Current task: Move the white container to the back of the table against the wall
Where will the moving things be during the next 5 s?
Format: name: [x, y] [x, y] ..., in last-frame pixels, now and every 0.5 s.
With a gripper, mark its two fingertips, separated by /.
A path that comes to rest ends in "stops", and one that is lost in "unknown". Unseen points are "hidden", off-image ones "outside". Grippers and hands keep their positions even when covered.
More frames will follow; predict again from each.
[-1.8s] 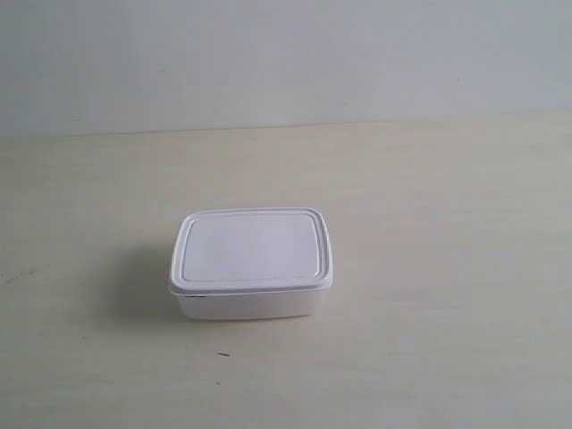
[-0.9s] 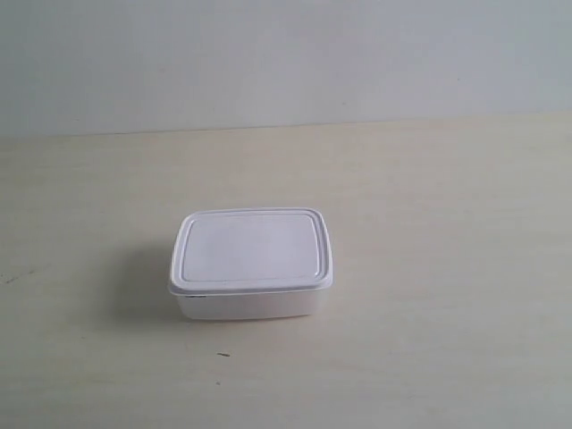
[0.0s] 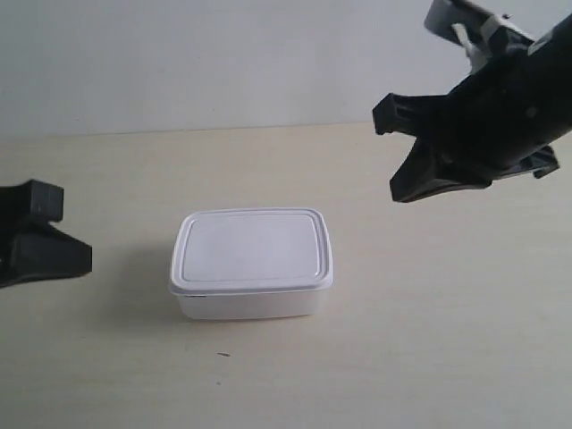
white lidded container: [251, 263] [251, 263] [251, 263] [251, 263] [254, 259] [256, 257] [258, 250] [263, 235] [270, 219] [273, 206] [271, 189]
robot's left gripper: [84, 257]/[85, 257] [108, 307]/[109, 307] [180, 341]/[180, 341] [195, 323]/[196, 323] [190, 309]/[190, 309] [201, 315]/[202, 315] [224, 314]/[225, 314] [225, 287]/[226, 287] [233, 259]/[233, 259] [245, 250]/[245, 250] [226, 218]/[226, 218]
robot's right gripper: [393, 194]/[394, 194] [305, 285]/[306, 285] [298, 318]/[298, 318] [295, 318]/[295, 318] [295, 300]/[295, 300] [298, 298]/[298, 298] [298, 292]/[298, 292] [295, 277]/[296, 277] [323, 257]/[324, 257] [317, 234]/[317, 234] [304, 222]/[304, 222]

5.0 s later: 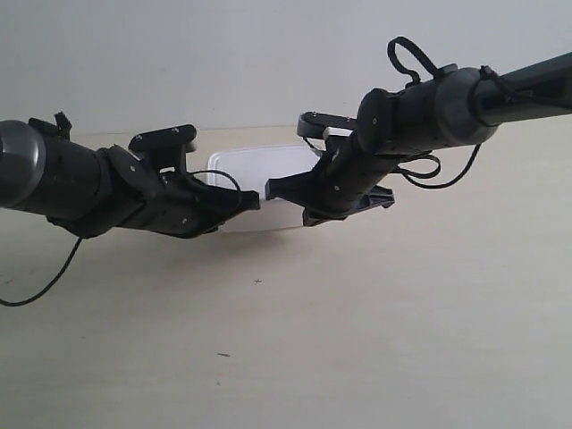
white lidded container: [271, 189] [274, 175] [278, 163] [282, 153] [284, 146] [287, 142] [290, 137] [290, 135] [285, 132] [281, 131] [281, 131]
robot's left gripper: [226, 218]/[226, 218] [226, 204]/[227, 204] [240, 188]/[241, 188] [237, 170]/[237, 170] [241, 171]/[241, 171] [244, 159]/[245, 159] [241, 141]/[241, 141] [233, 136]/[234, 136] [212, 131]/[213, 131] stops
robot's right gripper: [304, 222]/[304, 222] [301, 206]/[302, 206] [313, 181]/[314, 181] [315, 173]/[315, 173] [318, 173]/[319, 173] [315, 148]/[316, 148] [327, 154]/[327, 154] [324, 160]/[324, 160] [315, 148]/[316, 148] [300, 154]/[300, 154] [301, 151]/[301, 151]

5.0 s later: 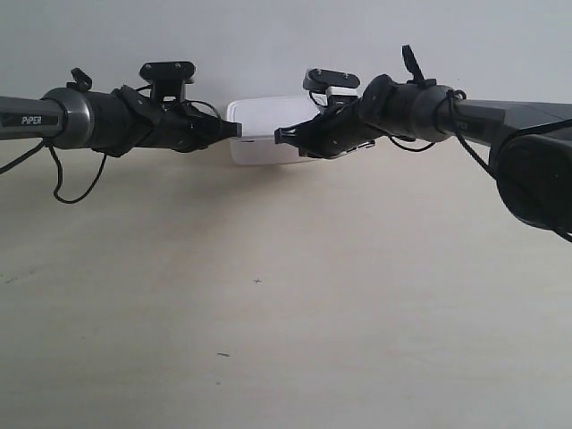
robot's left gripper: [214, 133]/[214, 133] [208, 131]/[208, 131] [161, 113]/[161, 113] [29, 65]/[30, 65] outside outside outside outside outside outside outside
robot's right gripper: [301, 151]/[301, 151] [309, 155]/[309, 155] [349, 154]/[349, 154] [429, 122]/[430, 122] [550, 75]/[550, 75] outside [570, 67]/[570, 67] [557, 69]/[557, 69] outside outside outside

